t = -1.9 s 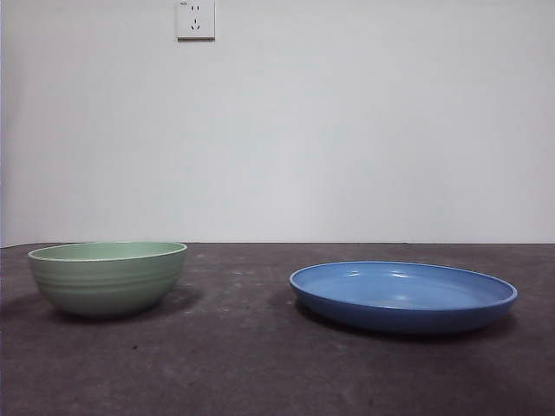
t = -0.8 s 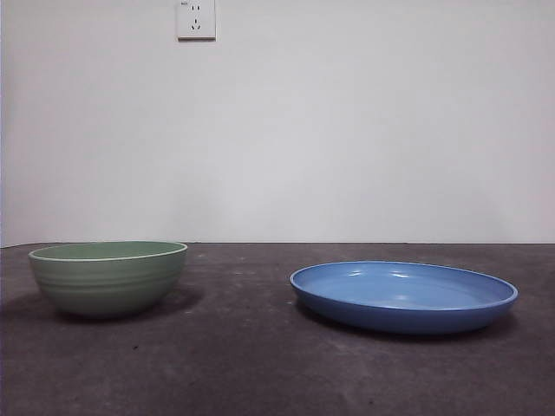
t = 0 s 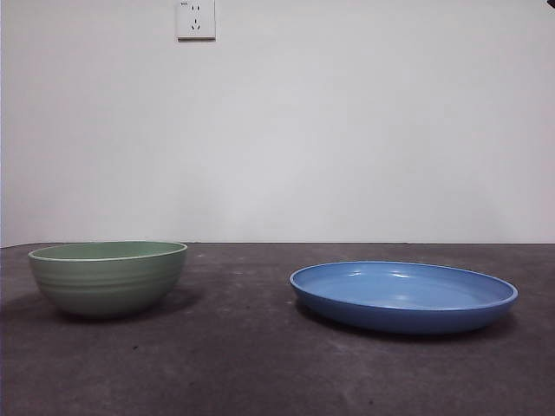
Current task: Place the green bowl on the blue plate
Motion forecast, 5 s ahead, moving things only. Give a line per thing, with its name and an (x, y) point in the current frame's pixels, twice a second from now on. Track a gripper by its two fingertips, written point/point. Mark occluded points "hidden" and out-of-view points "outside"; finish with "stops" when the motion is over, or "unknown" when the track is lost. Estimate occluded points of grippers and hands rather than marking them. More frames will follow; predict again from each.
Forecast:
green bowl: (108, 278) (108, 278) (107, 278) (96, 277) (178, 220) (351, 182) (395, 261) (395, 268) (396, 271) stops
left gripper: outside (0, 125)/(83, 98) (1, 278)/(81, 255) (24, 284)/(44, 277) (117, 220)/(125, 217) (288, 189)/(295, 186) (327, 263)/(338, 259) (325, 266)/(352, 255) (306, 224)/(365, 203) outside outside

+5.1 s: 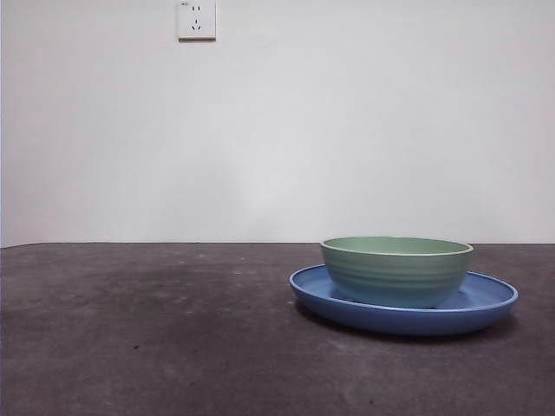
green bowl: (396, 272) (396, 272) (396, 272) (397, 272) (399, 271) (395, 272) (395, 272) (391, 265) (358, 230) (243, 260) (238, 279)
blue plate: (403, 297) (403, 297) (403, 297) (404, 297) (406, 296) (405, 298) (405, 298) (401, 293) (367, 255) (248, 291) (244, 308)
right gripper: outside (468, 85)/(551, 141) (427, 197)/(503, 237) (417, 250)/(484, 280) (423, 245)/(501, 279) (474, 241)/(545, 269) (484, 283)/(533, 306) (486, 290)/(495, 294) (451, 250)/(459, 254) (347, 282)/(356, 285) (325, 285)/(361, 306)

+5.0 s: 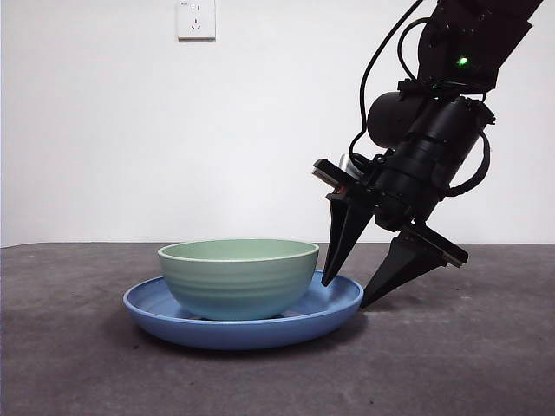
right gripper: (324, 285)/(362, 307) (400, 130)/(479, 162) outside outside outside outside outside outside outside outside outside

